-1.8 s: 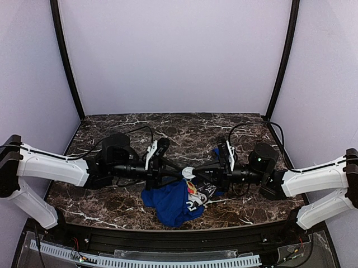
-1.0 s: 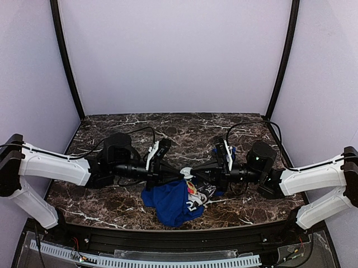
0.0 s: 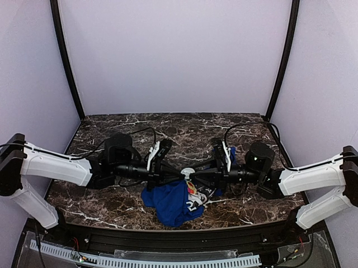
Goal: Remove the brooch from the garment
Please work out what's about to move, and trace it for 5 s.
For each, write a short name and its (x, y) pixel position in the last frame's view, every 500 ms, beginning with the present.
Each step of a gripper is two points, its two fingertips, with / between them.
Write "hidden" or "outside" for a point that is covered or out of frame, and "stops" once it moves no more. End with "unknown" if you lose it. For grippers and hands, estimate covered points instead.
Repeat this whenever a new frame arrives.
right gripper: (192, 169)/(190, 176) (194, 168)/(190, 179) (194, 169)/(188, 180) (192, 170)/(187, 179) (191, 171)/(186, 178) (190, 171)/(186, 177) (188, 173)/(185, 177) (186, 174)/(184, 176) (185, 172)/(184, 175) (186, 170)/(185, 174) (186, 169)/(185, 172)

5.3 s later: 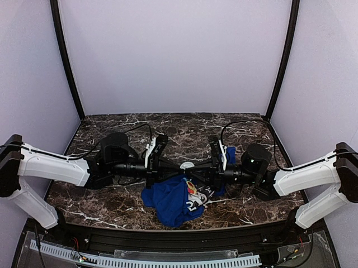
white round brooch: (187, 166) (187, 166) (186, 165) (184, 163) (183, 161) stops
left gripper: (183, 169)/(183, 172) (183, 169)/(183, 172) (182, 168)/(182, 170) (181, 166)/(181, 168) (180, 164)/(180, 167) stops
right gripper: (186, 169)/(185, 171) (186, 168)/(185, 171) (185, 167)/(185, 170) (183, 165)/(183, 168) (182, 163)/(182, 166) (182, 162)/(182, 165) (182, 161)/(182, 165) (181, 161)/(181, 164) (183, 161)/(183, 165) (184, 161)/(184, 165) (188, 157)/(187, 161)

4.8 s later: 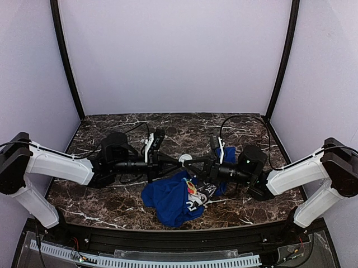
left gripper: (182, 163)/(182, 166) (178, 162)/(178, 165) (170, 163)/(170, 165) (145, 158)/(145, 162) (131, 155)/(131, 160) (131, 155)/(131, 161) (131, 156)/(130, 162) (132, 156)/(131, 162) (133, 156)/(132, 162) (135, 155)/(133, 162) (136, 154)/(134, 162)
right gripper: (185, 161)/(184, 165) (193, 151)/(192, 155) (203, 146)/(200, 152) (223, 143)/(216, 148) (235, 141)/(225, 147) (237, 143)/(227, 148) (238, 143)/(228, 148) (238, 143)/(228, 148) (238, 143)/(228, 148) (238, 143)/(227, 148) (237, 145)/(225, 151)

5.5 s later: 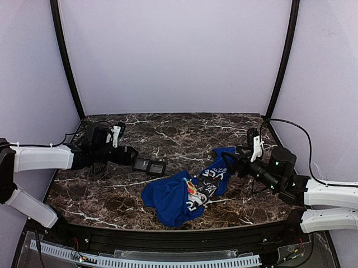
blue printed garment: (187, 191) (187, 191) (187, 191) (187, 189) (194, 177) (203, 176) (201, 178) stops
rainbow flower brooch: (191, 188) (191, 188) (191, 188) (190, 185) (191, 167) (198, 186) stops
left gripper: (138, 152)/(134, 162) (162, 171)/(149, 181) (179, 189)/(162, 197) (176, 183)/(173, 185) (173, 172)/(171, 174) (182, 181)/(180, 183) (183, 189)/(181, 192) (182, 179)/(182, 189) (189, 172)/(181, 181) (189, 174)/(184, 179) (189, 175)/(185, 178)
right gripper: (236, 147)/(222, 154) (226, 156)/(219, 157) (222, 156)/(219, 160) (225, 153)/(224, 156) (238, 131)/(238, 136) (250, 134)/(250, 145) (225, 150)/(232, 164) (214, 162)/(223, 177) (217, 162)/(224, 178) stops

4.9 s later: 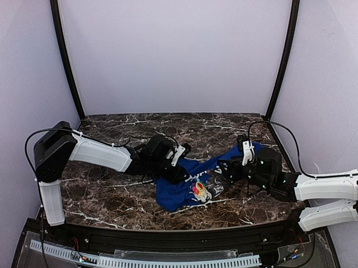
blue printed garment: (200, 178) (200, 178) (196, 178) (195, 178) (194, 178) (194, 179) (194, 180) stops
white round brooch: (188, 177) (189, 177) (190, 168) (190, 167) (191, 167) (191, 167) (192, 170) (192, 174) (191, 178) stops
rainbow flower brooch: (199, 188) (199, 188) (196, 185) (195, 186) (194, 187) (193, 188) (195, 191) (197, 195) (197, 197) stops
left gripper: (189, 175)/(185, 179) (190, 175)/(187, 177) (188, 164)/(187, 167) (188, 164)/(187, 167) (189, 165)/(188, 167) (189, 165)/(188, 167) (186, 165)/(187, 173) (183, 167)/(186, 178) (188, 177)/(188, 181) (189, 180)/(189, 183) (190, 181)/(189, 183)
right gripper: (218, 161)/(225, 178) (219, 162)/(227, 179) (217, 164)/(224, 181) (209, 165)/(214, 178) (201, 167)/(204, 175) (194, 169)/(194, 172) (195, 171)/(195, 173) (196, 174)/(196, 176) (195, 178)/(195, 180) (195, 179)/(195, 182) (197, 177)/(193, 183)

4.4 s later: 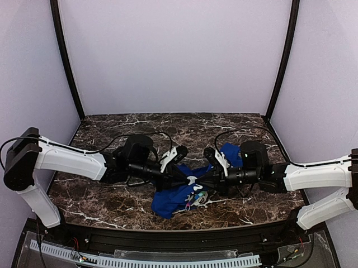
right gripper: (195, 180)/(195, 182) (197, 177)/(194, 183) (196, 175)/(192, 184) (195, 176)/(191, 183) (191, 177)/(188, 182) (188, 178)/(186, 182) (190, 175)/(188, 181) (194, 172)/(191, 180) (198, 168)/(195, 178) (195, 176)/(192, 182) (191, 178)/(190, 181)

